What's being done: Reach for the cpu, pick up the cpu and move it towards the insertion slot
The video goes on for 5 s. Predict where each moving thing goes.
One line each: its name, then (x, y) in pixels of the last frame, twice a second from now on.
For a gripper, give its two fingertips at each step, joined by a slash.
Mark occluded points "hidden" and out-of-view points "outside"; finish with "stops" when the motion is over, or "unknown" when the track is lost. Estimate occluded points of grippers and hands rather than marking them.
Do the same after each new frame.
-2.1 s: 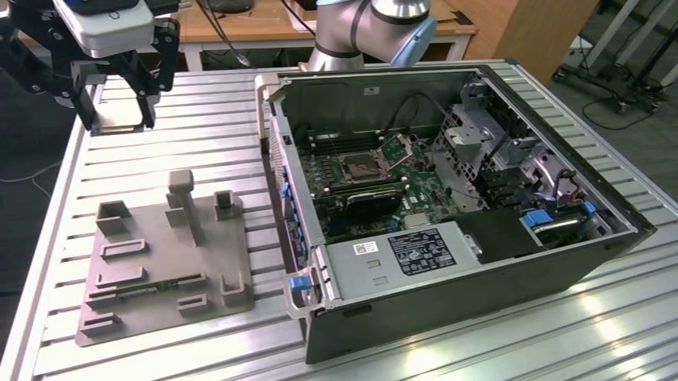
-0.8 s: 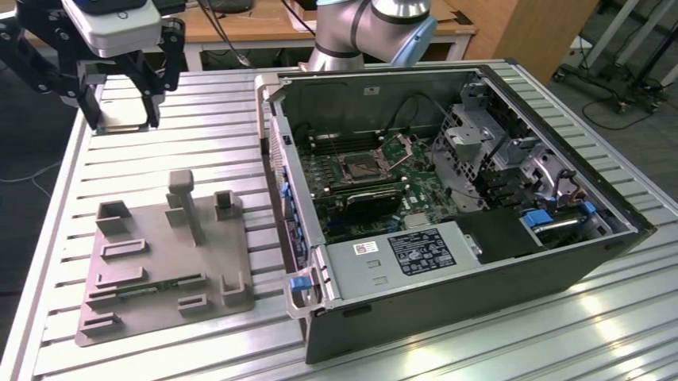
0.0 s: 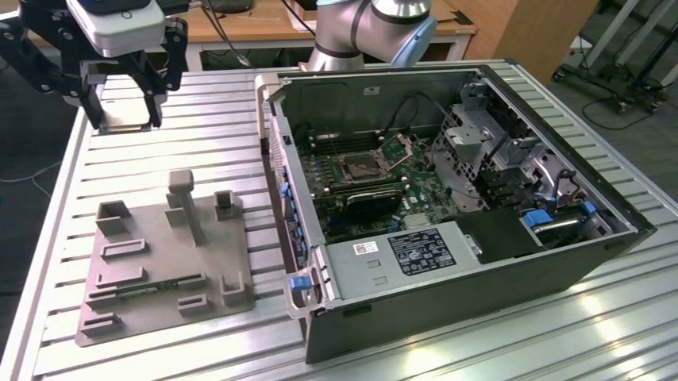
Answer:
square silver CPU chip: (125, 114) (127, 114) (129, 114) (131, 114) (134, 114) (137, 114) (139, 114) (142, 114) (144, 114) stops
gripper: (159, 118)/(109, 119) (160, 118)/(110, 119) (164, 118)/(114, 119) (165, 118)/(115, 119) (169, 117)/(119, 119) (170, 117)/(121, 118) (173, 117)/(124, 118) (176, 117)/(127, 118) stops

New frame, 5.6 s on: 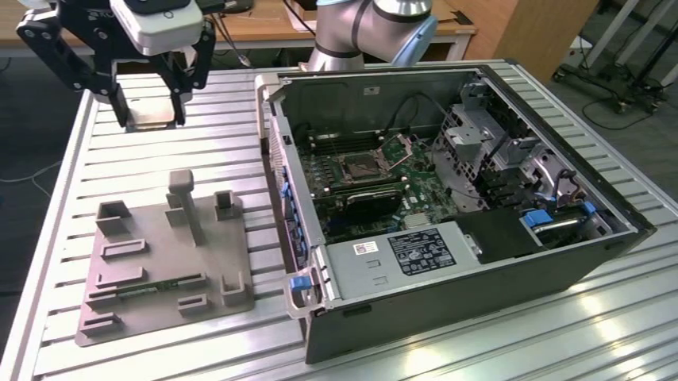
square silver CPU chip: (150, 113) (153, 113) (154, 113) (156, 113) (157, 113) (158, 113) (160, 113) stops
gripper: (183, 116)/(135, 118) (186, 116)/(138, 117) (187, 116)/(139, 117) (189, 116)/(141, 117) (190, 116)/(142, 117) (191, 116)/(143, 117) (192, 116)/(145, 117) stops

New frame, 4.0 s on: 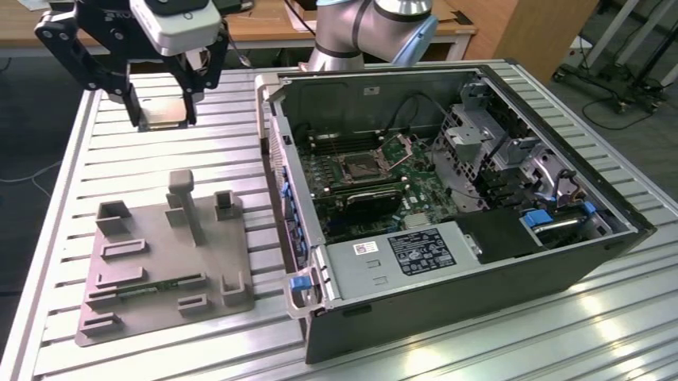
square silver CPU chip: (162, 113) (163, 113) (165, 113) (166, 112) (168, 112) (170, 112) (171, 112) stops
gripper: (195, 116)/(147, 117) (196, 116)/(148, 117) (197, 116)/(150, 117) (198, 116)/(151, 117) (199, 116)/(152, 117) (201, 116)/(154, 117) (202, 116)/(156, 117) (204, 116)/(157, 117) stops

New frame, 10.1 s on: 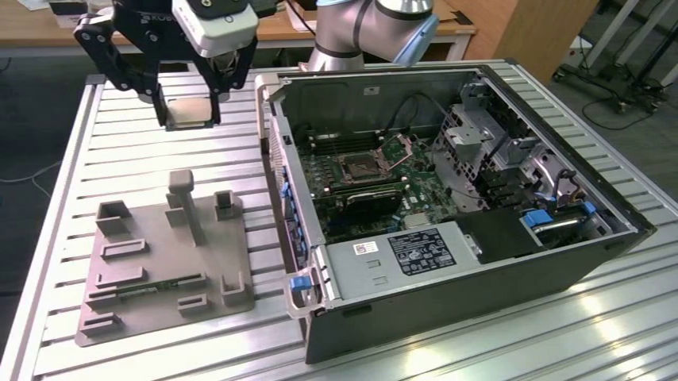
square silver CPU chip: (190, 112) (192, 112) (194, 111) (196, 111) (199, 111) (201, 111) (204, 111) (206, 111) (208, 111) stops
gripper: (219, 116)/(174, 117) (220, 116)/(175, 117) (223, 116)/(178, 117) (226, 116)/(181, 117) (228, 116)/(184, 117) (231, 115)/(186, 117) (233, 115)/(188, 116) (235, 115)/(190, 116) (237, 115)/(193, 116) stops

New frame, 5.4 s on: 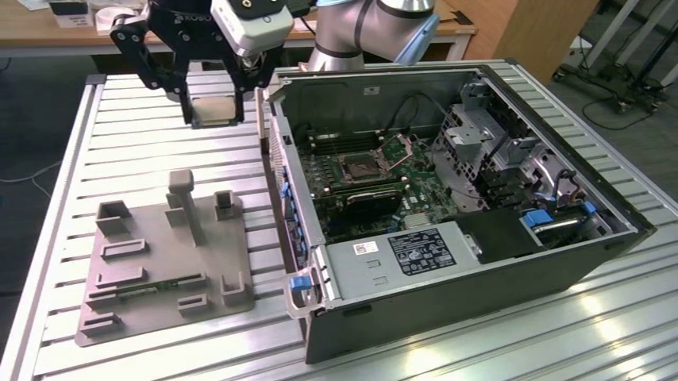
square silver CPU chip: (214, 110) (216, 110) (218, 110) (220, 110) (223, 110) (226, 110) (228, 109) (230, 109) stops
gripper: (242, 115)/(198, 116) (244, 115)/(200, 116) (246, 114)/(203, 116) (248, 114)/(205, 116) (250, 114)/(207, 115) (253, 114)/(210, 115) (255, 114)/(212, 115) (258, 114)/(215, 115) stops

